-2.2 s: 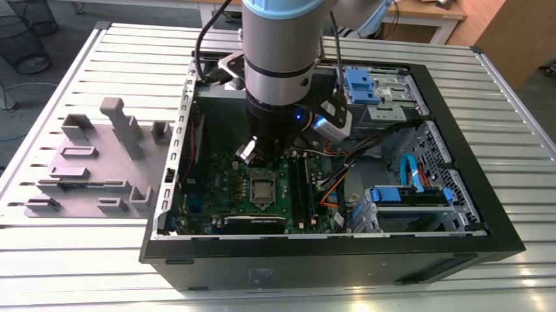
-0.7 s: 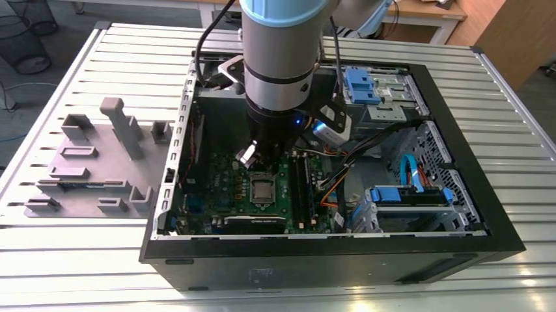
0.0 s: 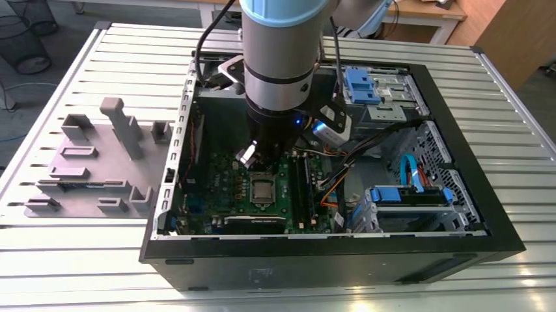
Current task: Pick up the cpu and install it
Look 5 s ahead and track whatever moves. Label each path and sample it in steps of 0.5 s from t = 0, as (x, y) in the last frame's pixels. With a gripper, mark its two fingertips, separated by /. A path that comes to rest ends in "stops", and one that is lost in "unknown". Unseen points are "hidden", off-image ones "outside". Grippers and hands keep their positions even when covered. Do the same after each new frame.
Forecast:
gripper: (275, 174)/(274, 174) (275, 173)/(275, 173) (275, 170)/(275, 171) (275, 168)/(275, 168) (275, 168)/(275, 168) (275, 168)/(275, 168) (275, 167)/(275, 168) (275, 166)/(275, 166) stops

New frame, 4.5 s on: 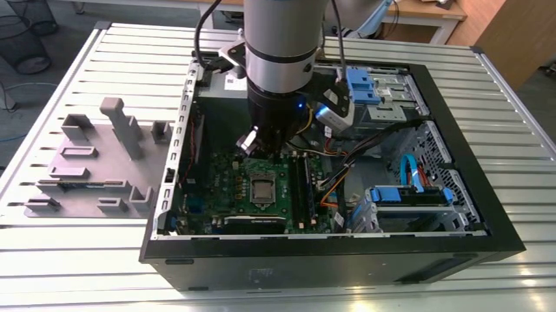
gripper: (275, 163)/(275, 163) (277, 162)/(277, 162) (278, 161)/(278, 161) (280, 159)/(280, 159) (281, 156)/(281, 156) (282, 153)/(282, 153) (282, 150)/(282, 150) stops

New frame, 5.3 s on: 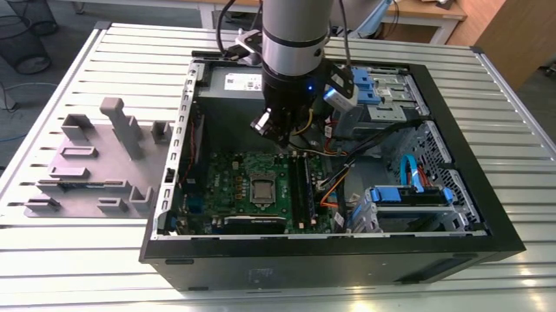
gripper: (284, 146)/(284, 146) (284, 146)/(284, 146) (284, 147)/(284, 147) (284, 150)/(284, 150) (285, 153)/(284, 153) (285, 157)/(285, 157) (285, 161)/(285, 161) stops

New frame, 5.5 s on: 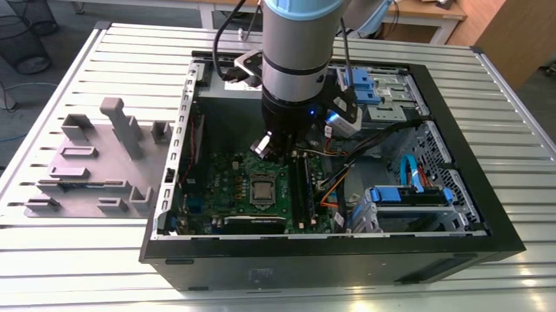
gripper: (285, 165)/(285, 165) (285, 166)/(285, 166) (283, 167)/(283, 167) (281, 170)/(281, 170) (282, 173)/(281, 173) (282, 175)/(282, 175) (281, 176)/(281, 177) (280, 178)/(280, 178) stops

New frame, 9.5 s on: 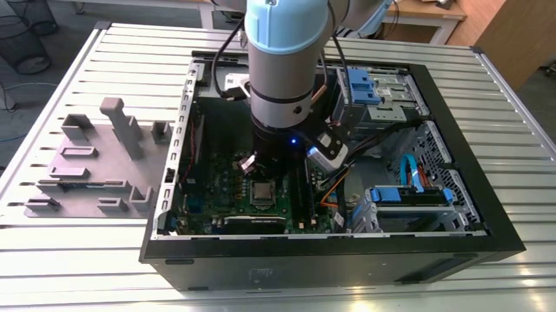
metal CPU socket load plate: (261, 172) (262, 174) (262, 176) (262, 177) (262, 179) (262, 180) (262, 182) (262, 183) (263, 185) stops
gripper: (280, 189)/(279, 189) (280, 190)/(280, 190) (281, 190)/(281, 191) (282, 192)/(282, 192) (282, 195)/(282, 195) (283, 196)/(282, 197) (283, 197)/(283, 197) (283, 199)/(283, 199) stops

